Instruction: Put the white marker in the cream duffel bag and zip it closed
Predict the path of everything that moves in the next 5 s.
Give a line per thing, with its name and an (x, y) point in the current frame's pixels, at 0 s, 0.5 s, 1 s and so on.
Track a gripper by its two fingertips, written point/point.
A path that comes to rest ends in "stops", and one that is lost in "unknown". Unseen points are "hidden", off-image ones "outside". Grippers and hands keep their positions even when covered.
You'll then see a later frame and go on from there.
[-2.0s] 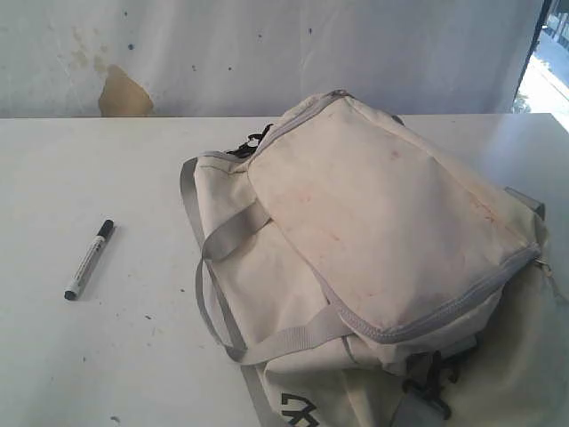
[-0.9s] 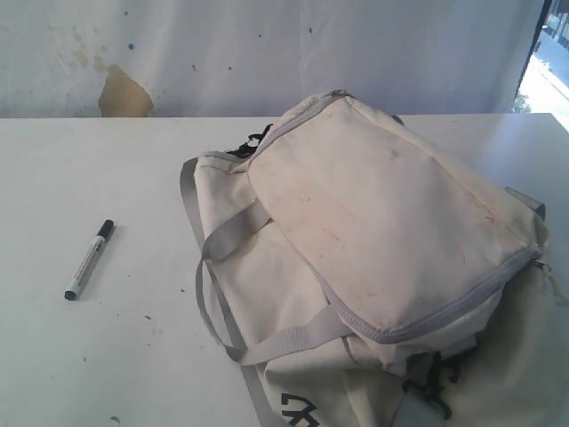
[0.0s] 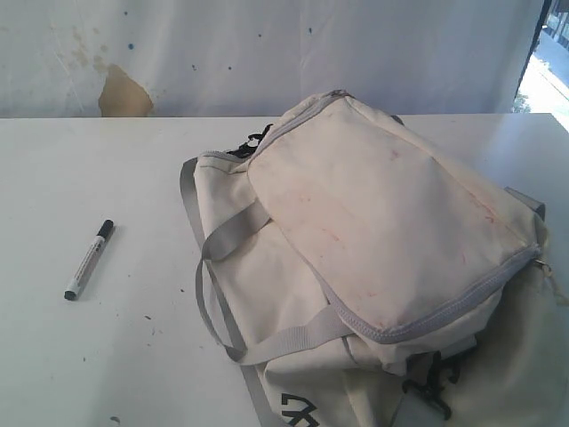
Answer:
cream duffel bag: (373, 265) (373, 265) (373, 265) (373, 265) (373, 265) (373, 265) (373, 265) (372, 266) (354, 262) (349, 255) (346, 263)
robot's left gripper: outside outside (53, 153)/(118, 153) (160, 100)/(211, 93) (222, 111)/(261, 100) (260, 141)/(298, 134) (278, 142)/(290, 139) (287, 143)/(289, 142) (253, 143)/(255, 142) (238, 128)/(240, 126) (218, 148)/(221, 146)
robot's right gripper: outside outside (512, 220)/(567, 234) (505, 226)/(567, 257) (505, 237)/(566, 278) (493, 251)/(550, 297) (495, 248)/(544, 296) (483, 275)/(494, 287) (480, 227)/(485, 230) (485, 182)/(490, 184) (489, 185)/(494, 186)

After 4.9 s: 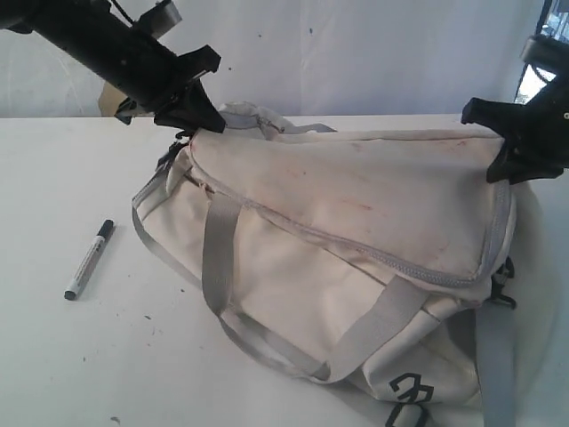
cream duffel bag: (347, 259) (344, 278) (339, 277) stops
robot's left gripper: (222, 134)/(225, 132) (206, 172)/(210, 170) (199, 167)/(209, 163) (174, 132)/(221, 125) (196, 96)/(231, 115) (236, 110)/(267, 124) (254, 112)/(275, 137) (257, 125)/(274, 150) (261, 141)/(262, 143) (259, 140)/(263, 145) (256, 135)/(257, 135)
robot's right gripper: (491, 178)/(495, 180) (499, 186)/(504, 188) (471, 173)/(522, 186) (462, 147)/(512, 161) (452, 142)/(500, 158) (451, 148)/(500, 164) (450, 151)/(499, 168) (450, 155)/(499, 172) (450, 156)/(499, 173) (450, 153)/(499, 170) (446, 135)/(480, 148)

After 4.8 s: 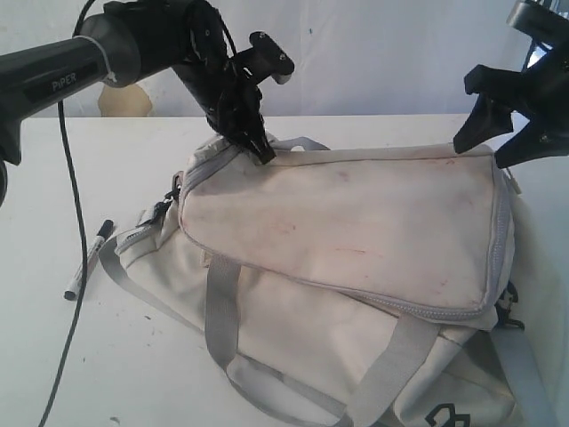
robot's left gripper: (257, 145)/(258, 146) (258, 103)/(259, 103) (258, 109)/(259, 109) (258, 102)/(259, 102) (247, 98)/(248, 98) (246, 104)/(247, 103) (244, 88)/(244, 87) (229, 111)/(230, 111) (225, 84)/(263, 73) (242, 90)/(281, 88) (248, 94)/(286, 102)
robot's right gripper: (453, 148)/(492, 162) (423, 98)/(452, 111) (330, 105)/(366, 106) (281, 115)/(317, 115) (253, 113)/(284, 114) (259, 134)/(262, 134) (274, 126)/(277, 126) (285, 124)/(288, 125) (282, 126)/(284, 127) stops

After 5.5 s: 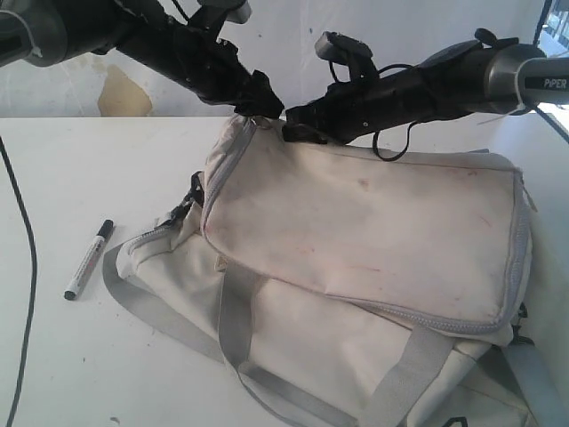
robot's left gripper: (253, 100)/(287, 114) (257, 107)/(289, 124) (263, 117)/(275, 128) (268, 113)/(269, 114) (251, 140)/(252, 140) (224, 166)/(225, 167) (210, 215)/(211, 215) (221, 283)/(221, 283) (226, 252)/(238, 255) (170, 226)/(217, 222) (172, 215)/(219, 206)
robot's right gripper: (284, 137)/(287, 137) (280, 142)/(282, 141) (279, 143)/(282, 142) (284, 139)/(286, 139) (289, 134)/(292, 135) (288, 122)/(291, 123) (292, 113)/(295, 115) (292, 111)/(294, 113) (279, 108)/(294, 117) (289, 103)/(315, 111) (313, 132)/(337, 136)

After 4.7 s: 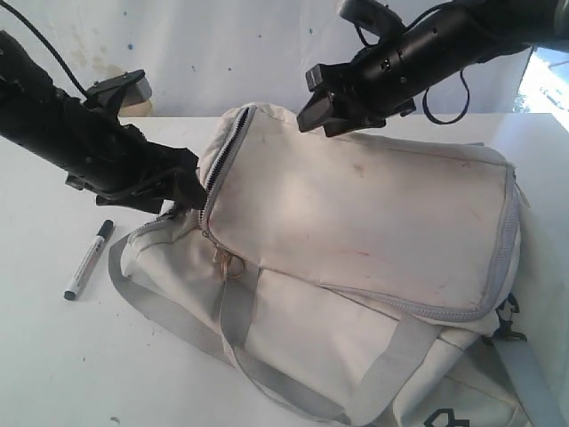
robot's left gripper: (163, 209)/(211, 205) (187, 212)/(232, 199) (189, 221)/(233, 211) (227, 211)/(229, 210) (239, 161)/(239, 159) (240, 158)/(241, 156) (240, 160)/(241, 157) (240, 157)/(241, 155) stops
robot's right gripper: (298, 127)/(324, 132) (325, 136)/(350, 137) (339, 158)/(367, 155) (331, 229)/(356, 222) (236, 226)/(266, 221) (192, 221)/(227, 222) (199, 225)/(239, 227) (200, 219)/(232, 221) (201, 208)/(221, 209) (201, 211)/(203, 210) (236, 247)/(238, 247)

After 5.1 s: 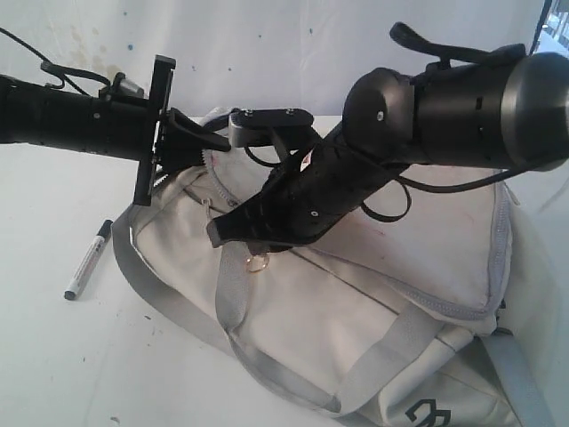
robot's left gripper: (234, 153)/(235, 150) (229, 153)/(230, 151) (229, 155)/(229, 153) (229, 156)/(229, 153) (229, 155)/(230, 153) (229, 155)/(230, 153) (226, 164)/(232, 141) (201, 203)/(228, 162) (133, 167)/(176, 151) (50, 177)/(101, 174) (4, 221)/(62, 222)
robot's right gripper: (248, 250)/(250, 249) (302, 269)/(305, 268) (366, 280)/(369, 279) (448, 316)/(451, 315) (530, 343)/(534, 342) (544, 305)/(548, 305) (520, 326)/outside (465, 290)/(525, 288) (411, 245)/(464, 251) (357, 209)/(406, 213) (265, 198)/(313, 190)

